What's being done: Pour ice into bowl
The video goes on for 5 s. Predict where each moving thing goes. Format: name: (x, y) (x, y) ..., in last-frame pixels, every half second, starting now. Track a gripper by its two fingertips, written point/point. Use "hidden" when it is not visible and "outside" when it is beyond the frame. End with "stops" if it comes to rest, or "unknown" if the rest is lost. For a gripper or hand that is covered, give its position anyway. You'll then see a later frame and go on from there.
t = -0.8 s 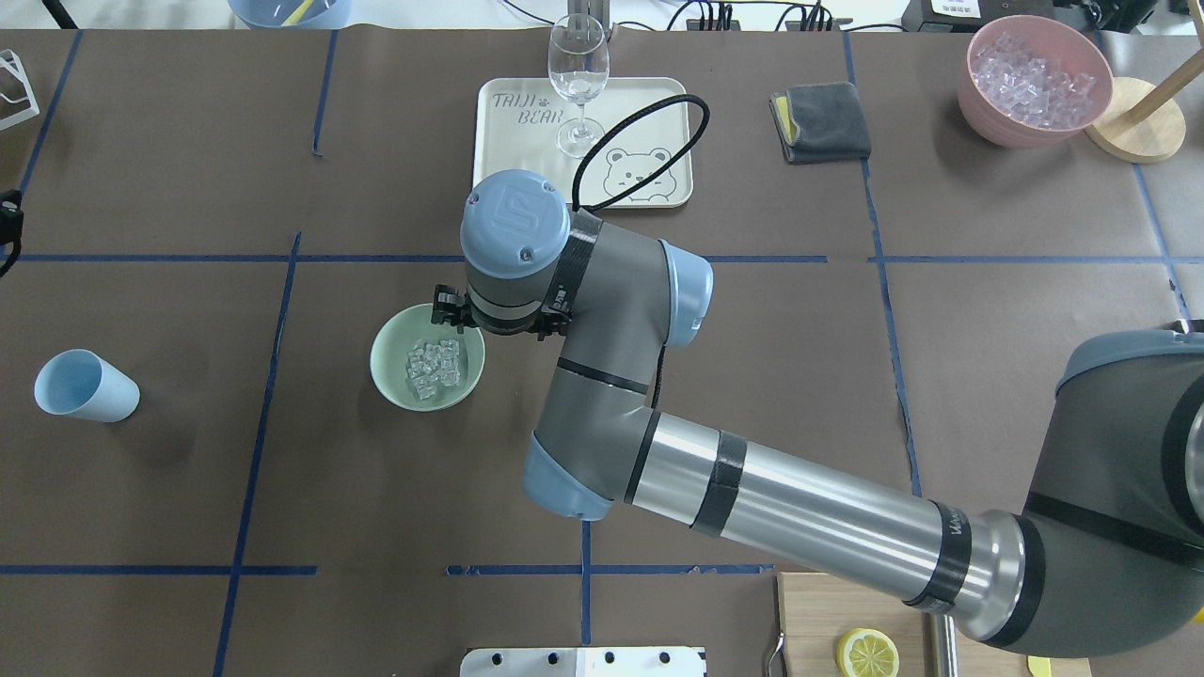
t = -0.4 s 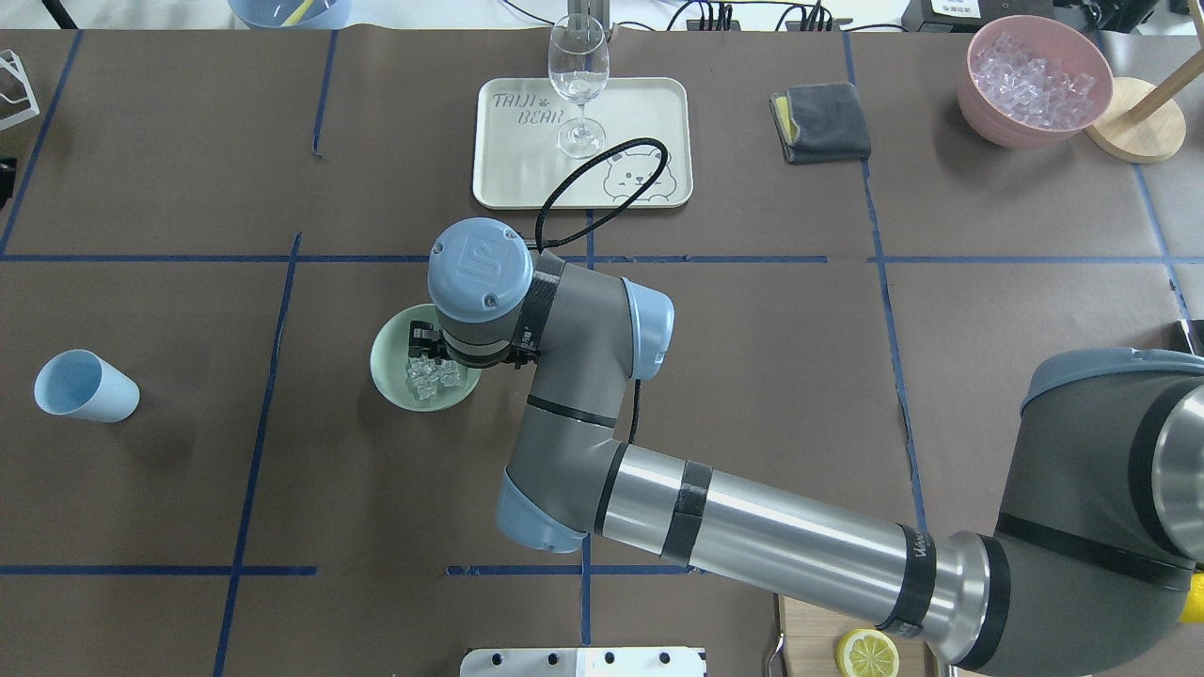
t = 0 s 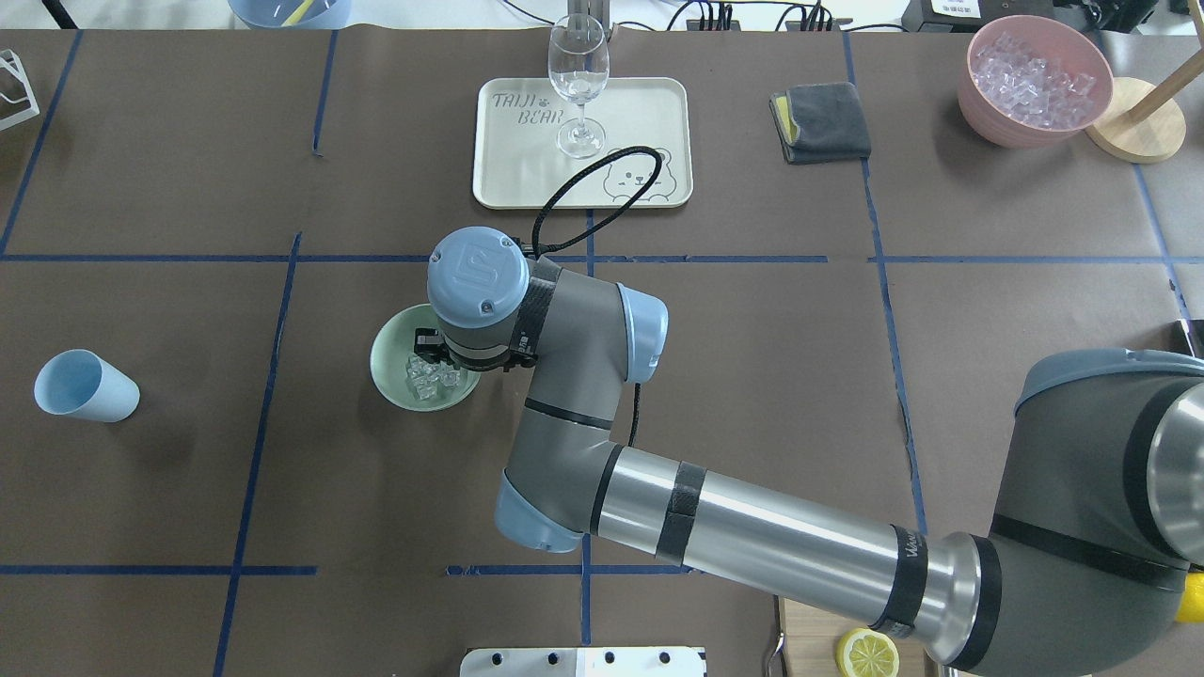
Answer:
green bowl with ice: (427, 357) (417, 351) (524, 310) (644, 266) (754, 250) (854, 276) (997, 327) (1036, 339) stops
robot's right gripper: (456, 362)/(506, 364) (474, 357)/(478, 357) (488, 319)/(492, 319) (651, 269)/(655, 269) (834, 257)/(838, 257) (983, 311)/(986, 311) (1057, 340)/(1060, 340) (1073, 342)/(1078, 343) (1092, 314)/(1140, 315) (1191, 289)/outside outside

